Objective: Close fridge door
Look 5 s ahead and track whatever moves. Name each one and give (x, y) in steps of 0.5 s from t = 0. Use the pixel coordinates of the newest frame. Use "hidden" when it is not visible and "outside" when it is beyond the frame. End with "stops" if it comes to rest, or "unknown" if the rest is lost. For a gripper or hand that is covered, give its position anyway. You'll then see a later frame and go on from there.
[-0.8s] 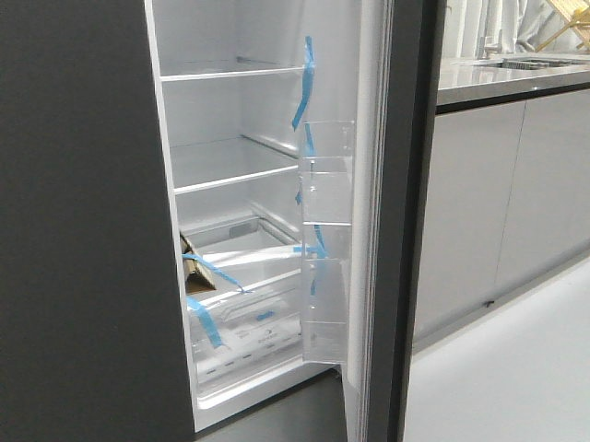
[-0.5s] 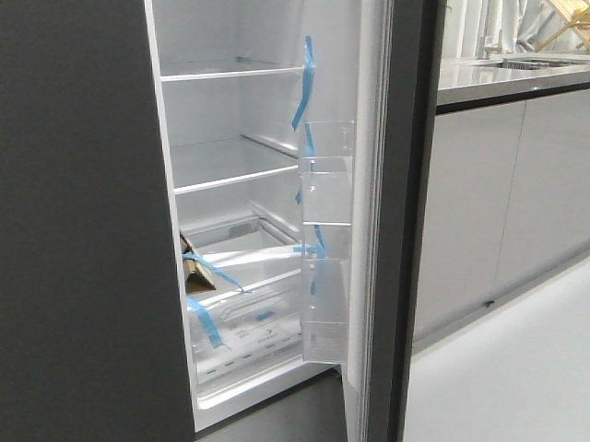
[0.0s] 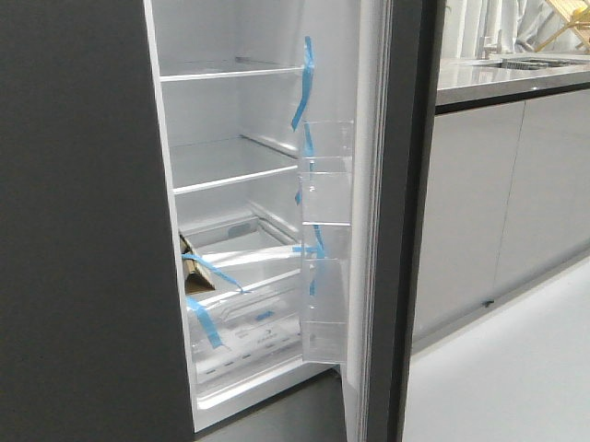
dark gray fridge door: (380, 215) (356, 217) (333, 219) (310, 221) (360, 221) (409, 221) (445, 224) (456, 225) stops

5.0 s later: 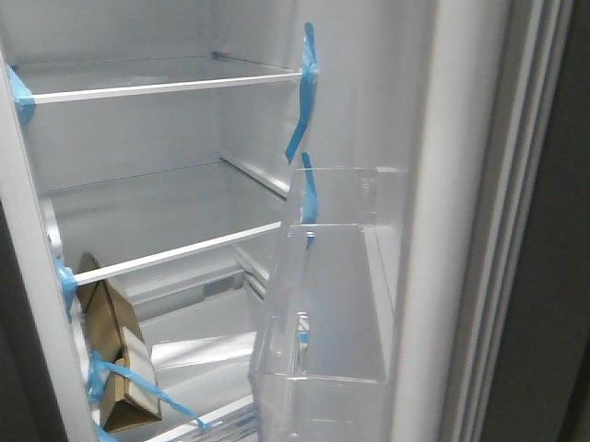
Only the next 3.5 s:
dark gray fridge door: (454, 225) (326, 218) (241, 214) (222, 214) (211, 214) stops

